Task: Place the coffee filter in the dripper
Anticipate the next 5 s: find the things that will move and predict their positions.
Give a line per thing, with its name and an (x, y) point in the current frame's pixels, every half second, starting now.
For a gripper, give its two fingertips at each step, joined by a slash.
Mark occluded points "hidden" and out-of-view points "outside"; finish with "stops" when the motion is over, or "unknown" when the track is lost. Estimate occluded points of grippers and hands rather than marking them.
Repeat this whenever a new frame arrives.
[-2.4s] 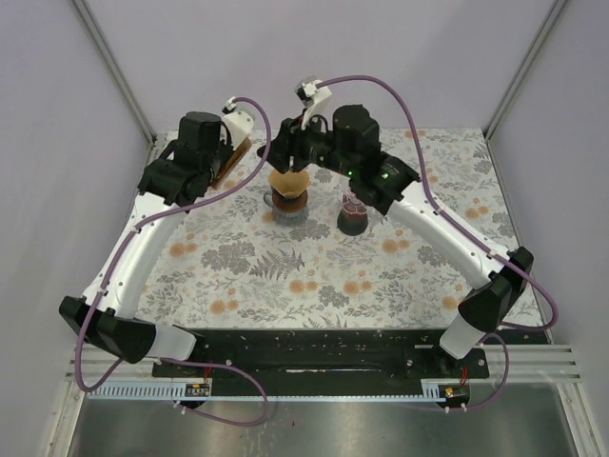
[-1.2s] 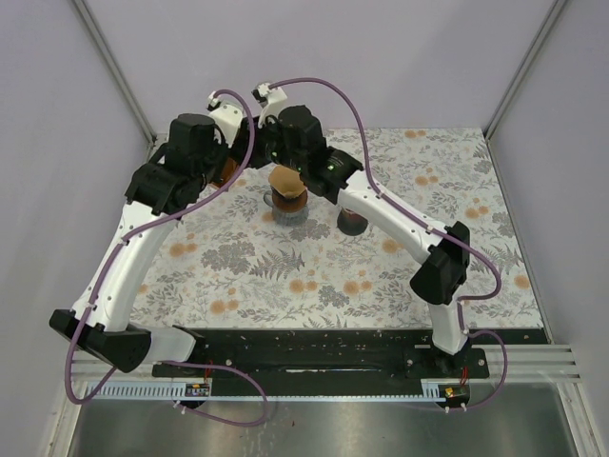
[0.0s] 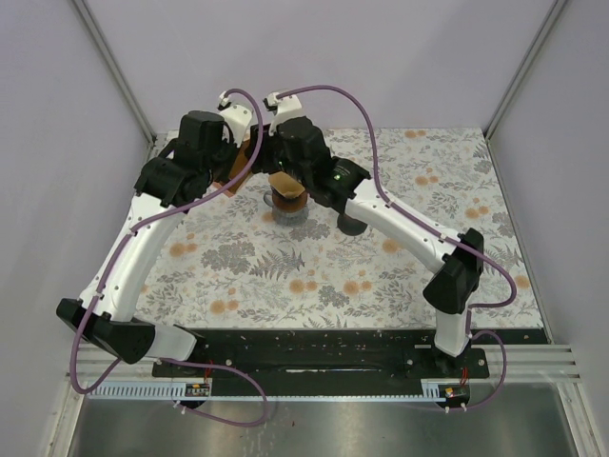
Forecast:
orange filter box: (232, 169) (233, 170) (234, 172) (235, 174) (220, 169) (218, 178) (227, 196) stops
brown paper coffee filter: (240, 165) (241, 168) (242, 171) (244, 174) (240, 155) (276, 143) (311, 149) (351, 154) (358, 168) (361, 177) (362, 178)
robot's left gripper: (222, 160)/(222, 160) (222, 159)/(222, 159) (222, 160)/(222, 160) (226, 163)/(226, 163) (210, 160)/(210, 160) (200, 174)/(200, 174) (210, 192)/(213, 192) (199, 180)/(220, 181) (248, 149)/(274, 163) (280, 162)/(303, 180) (284, 162)/(307, 181)
robot's right gripper: (246, 152)/(264, 146) (241, 152)/(260, 147) (244, 153)/(251, 151) (247, 158)/(247, 158) (260, 138)/(260, 138) (302, 123)/(302, 123) (332, 135)/(332, 135) (376, 147)/(376, 147) (379, 161)/(379, 161) (374, 168)/(387, 173) (371, 160)/(385, 160)

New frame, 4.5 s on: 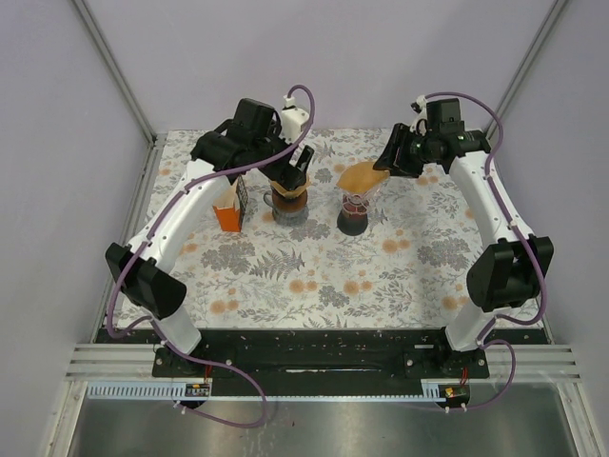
robot's left gripper: (281, 163)/(304, 181) (284, 162)/(307, 181) (285, 163)/(308, 181) (294, 170)/(317, 184) (313, 176)/(336, 184) (322, 178)/(343, 184) (335, 180)/(341, 182) (337, 179)/(338, 180) (335, 182)/(340, 183) (329, 179)/(342, 183) (308, 149)/(332, 162)
robot's right gripper: (375, 167)/(388, 172) (369, 162)/(379, 161) (363, 175)/(363, 175) (356, 196)/(356, 196) (356, 199)/(356, 199) (355, 199)/(355, 199) (354, 199)/(354, 199) (350, 187)/(354, 186) (356, 177)/(360, 176) (360, 171)/(364, 171) (370, 141)/(393, 140)

